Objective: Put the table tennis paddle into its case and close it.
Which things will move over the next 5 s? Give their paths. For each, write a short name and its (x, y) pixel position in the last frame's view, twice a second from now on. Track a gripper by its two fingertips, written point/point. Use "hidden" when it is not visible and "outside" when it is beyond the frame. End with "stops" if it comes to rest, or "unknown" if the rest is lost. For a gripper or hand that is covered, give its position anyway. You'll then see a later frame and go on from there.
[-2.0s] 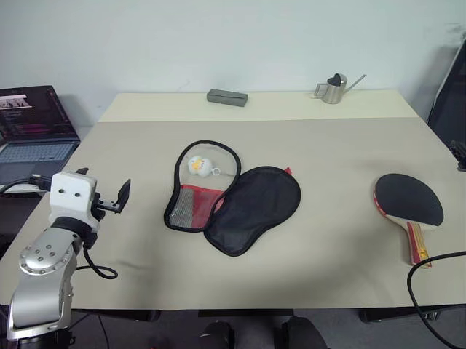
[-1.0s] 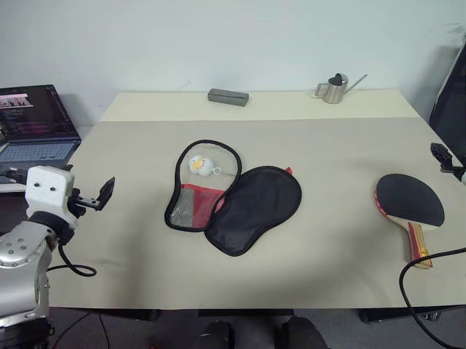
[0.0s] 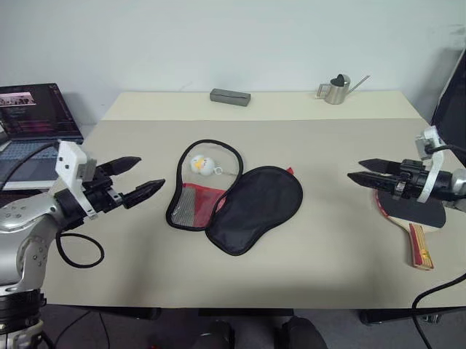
red and black paddle case: (232, 198) (232, 198) (232, 198) (231, 197) (230, 196) (237, 189) (244, 182) (246, 176) (247, 175) (246, 177) (250, 177)
left gripper: (141, 159)/(165, 180) (163, 168)/(182, 192) (176, 174)/(192, 200) (181, 176)/(196, 202) (181, 174)/(196, 201) (184, 180)/(199, 206) (187, 185)/(202, 212) (191, 186)/(206, 212) (194, 187)/(208, 213) (197, 185)/(212, 212) (196, 179)/(212, 205)
right gripper: (347, 174)/(358, 162) (315, 199)/(323, 190) (286, 217)/(292, 213) (267, 219)/(270, 217) (263, 213)/(264, 210) (277, 200)/(278, 196) (291, 186)/(292, 182) (295, 175)/(295, 172) (298, 166)/(299, 162) (304, 150)/(312, 143) (308, 160)/(327, 146)

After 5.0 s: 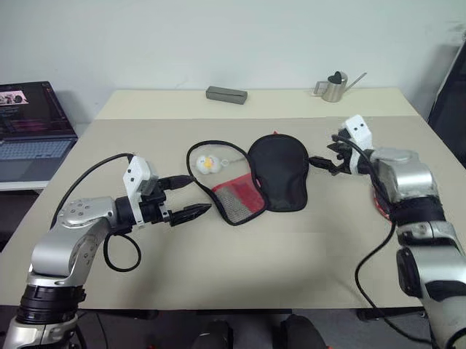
table tennis paddle: (410, 209) (410, 209) (409, 210) (409, 211) (408, 212) (405, 213) (388, 209) (382, 204) (354, 184) (312, 172) (270, 159)
red and black paddle case: (250, 177) (252, 178) (252, 178) (252, 178) (252, 178) (252, 178) (250, 181) (245, 180) (242, 178) stops
left gripper: (196, 179)/(212, 205) (218, 167)/(230, 196) (221, 169)/(233, 198) (222, 171)/(233, 200) (223, 172)/(234, 201) (223, 172)/(233, 201) (221, 175)/(232, 204) (209, 172)/(221, 199) (205, 172)/(218, 198) (200, 172)/(214, 199) (194, 173)/(209, 199)
right gripper: (308, 160)/(327, 146) (358, 194)/(383, 183) (373, 210)/(402, 196) (383, 219)/(412, 209) (394, 228)/(422, 222) (389, 230)/(417, 227) (386, 232)/(403, 230) (378, 225)/(394, 223) (350, 207)/(366, 204) (313, 194)/(328, 191) (276, 182)/(289, 179)

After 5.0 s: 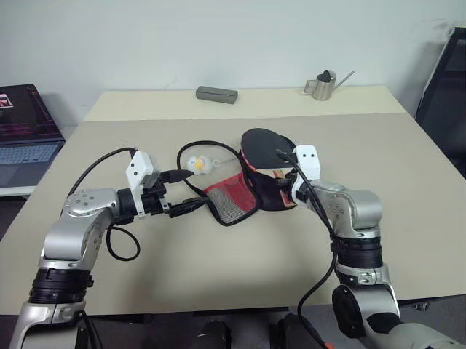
table tennis paddle: (270, 159) (267, 159) (267, 161) (268, 164) (268, 165) (268, 165) (272, 165) stops
red and black paddle case: (240, 178) (237, 178) (237, 178) (237, 178) (237, 178) (237, 178) (242, 178) (244, 178) (249, 175) (256, 169) (265, 169)
left gripper: (194, 173)/(209, 199) (194, 172)/(208, 198) (194, 172)/(209, 198) (194, 172)/(209, 198) (191, 172)/(206, 198) (167, 169)/(188, 190) (159, 170)/(181, 189) (174, 176)/(194, 192) (199, 173)/(216, 188) (223, 166)/(238, 182) (248, 164)/(261, 185)
right gripper: (276, 182)/(289, 179) (272, 181)/(285, 178) (269, 179)/(286, 175) (267, 176)/(288, 172) (266, 163)/(290, 154) (295, 175)/(309, 161) (307, 163)/(318, 137) (312, 165)/(321, 134) (320, 164)/(330, 134) (334, 160)/(345, 131) (345, 156)/(358, 128)

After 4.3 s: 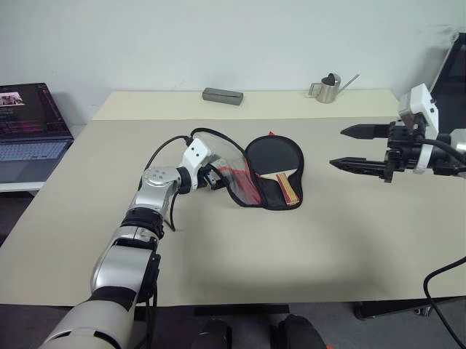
table tennis paddle: (276, 166) (276, 166) (276, 166) (276, 166) (276, 166) (276, 166) (275, 166) (270, 166) (266, 166) stops
red and black paddle case: (253, 169) (261, 169) (270, 169) (277, 169) (277, 169) (277, 169) (274, 169) (270, 169) (266, 169) stops
white duck zipper charm: (208, 163) (208, 162) (209, 162) (209, 161) (209, 161) (209, 161) (208, 161) (203, 162) (200, 163) stops
left gripper: (213, 167)/(229, 181) (238, 165)/(252, 184) (264, 162)/(275, 187) (277, 156)/(288, 185) (223, 162)/(235, 187) (207, 156)/(223, 181) (201, 154)/(217, 178) (199, 155)/(215, 179) (197, 156)/(213, 180) (195, 162)/(210, 185) (190, 179)/(204, 204)
right gripper: (329, 161)/(340, 132) (340, 158)/(353, 129) (351, 154)/(366, 127) (355, 153)/(372, 127) (313, 161)/(328, 148) (300, 164)/(317, 159) (291, 170)/(306, 169) (281, 176)/(293, 174) (274, 178)/(281, 178) (272, 177)/(277, 179) (276, 176)/(278, 179)

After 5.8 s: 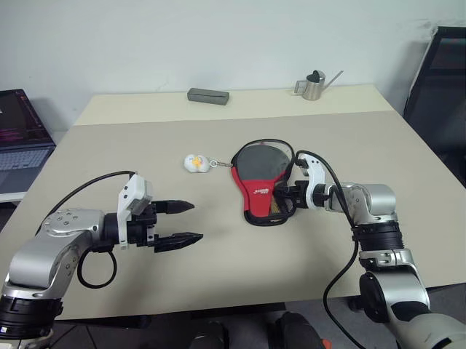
table tennis paddle: (263, 177) (262, 184) (271, 226) (259, 229) (240, 227) stops
red and black paddle case: (264, 182) (264, 188) (274, 236) (261, 238) (240, 236) stops
white duck zipper charm: (198, 164) (198, 164) (235, 175) (228, 177) (210, 174) (203, 177) stops
left gripper: (194, 207)/(203, 236) (194, 211)/(203, 241) (207, 233)/(207, 270) (208, 233)/(209, 271) (208, 232)/(209, 269) (208, 232)/(209, 269) (207, 230)/(210, 267) (193, 211)/(204, 241) (177, 188)/(197, 210) (168, 175)/(191, 194) (167, 169)/(189, 187)
right gripper: (273, 190)/(275, 193) (274, 197)/(276, 200) (286, 247)/(288, 250) (272, 248)/(275, 251) (250, 246)/(253, 247) (250, 242)/(264, 241) (261, 240)/(280, 226) (253, 226)/(268, 206) (241, 209)/(254, 184) (234, 209)/(245, 182) (231, 216)/(242, 190)

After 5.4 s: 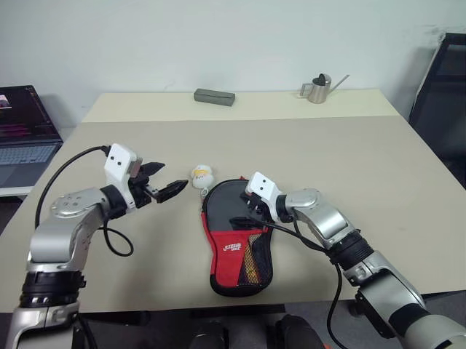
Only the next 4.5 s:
white duck zipper charm: (203, 177) (199, 177) (202, 177) (209, 172) (216, 166) (215, 160) (218, 156) (236, 155) (257, 162) (266, 172)
left gripper: (165, 164)/(188, 181) (189, 169)/(210, 178) (192, 174)/(215, 182) (200, 170)/(217, 177) (208, 164)/(221, 171) (208, 158)/(219, 165) (212, 154)/(223, 160) (231, 152)/(241, 159) (253, 159)/(261, 167) (261, 169)/(269, 179)
right gripper: (229, 221)/(240, 196) (226, 221)/(238, 196) (224, 222)/(237, 197) (223, 221)/(237, 197) (222, 220)/(237, 196) (222, 221)/(238, 199) (222, 223)/(239, 201) (224, 226)/(242, 204) stops

